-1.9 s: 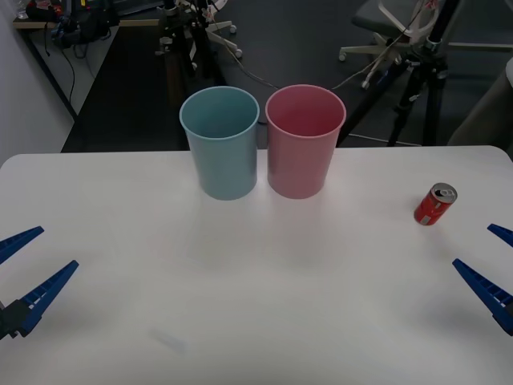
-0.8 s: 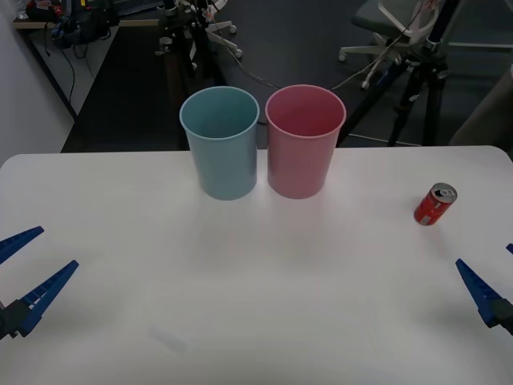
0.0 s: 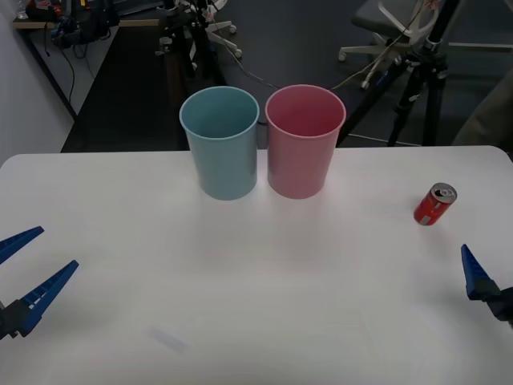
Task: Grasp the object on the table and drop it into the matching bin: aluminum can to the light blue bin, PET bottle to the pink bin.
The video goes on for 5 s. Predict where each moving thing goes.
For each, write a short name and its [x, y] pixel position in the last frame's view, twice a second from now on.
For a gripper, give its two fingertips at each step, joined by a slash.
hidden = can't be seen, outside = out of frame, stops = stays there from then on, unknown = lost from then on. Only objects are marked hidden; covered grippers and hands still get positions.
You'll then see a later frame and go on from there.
robot's right gripper: [469, 249]/outside [448, 240]/[500, 239] [438, 237]/[486, 237] [425, 228]/[471, 228] [417, 217]/[462, 217] [416, 207]/[461, 208] [412, 201]/[456, 202] [410, 196]/[454, 197] [411, 193]/[453, 194] [427, 193]/[436, 194] [430, 192]/[433, 192]

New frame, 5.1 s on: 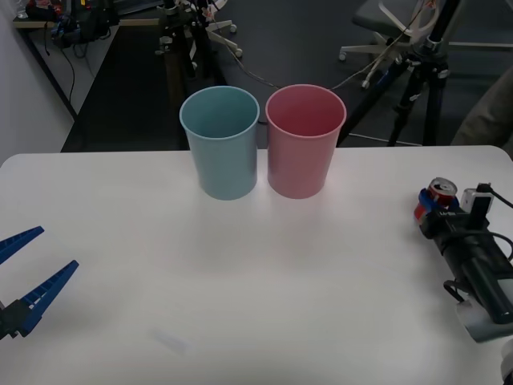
red aluminum can: [435, 201] [423, 193] [410, 185] [374, 163] [331, 130] [291, 92] [262, 75] [238, 66] [225, 66] [221, 72] [213, 138]
robot's right gripper: [431, 191]/[434, 191] [434, 189]/[437, 189] [408, 175]/[411, 174] [362, 150]/[365, 149] [316, 118]/[319, 116] [278, 79]/[281, 78] [251, 60]/[255, 59] [224, 54]/[227, 53] [215, 55]/[218, 54] [206, 59]/[223, 53] [191, 64]/[238, 48]

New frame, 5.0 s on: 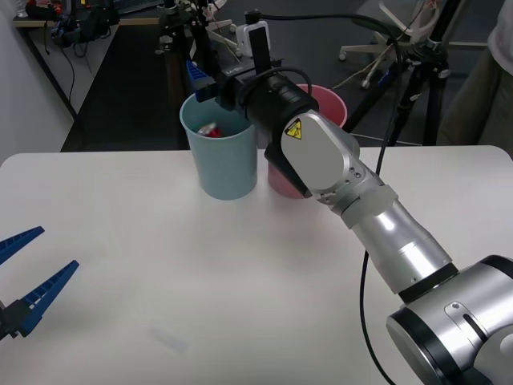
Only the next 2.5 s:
robot's right gripper: [191, 64]/[238, 48] [201, 62]/[248, 47] [235, 87]/[280, 67] [293, 128]/[334, 100] [364, 181]/[400, 146] [450, 228]/[489, 198]

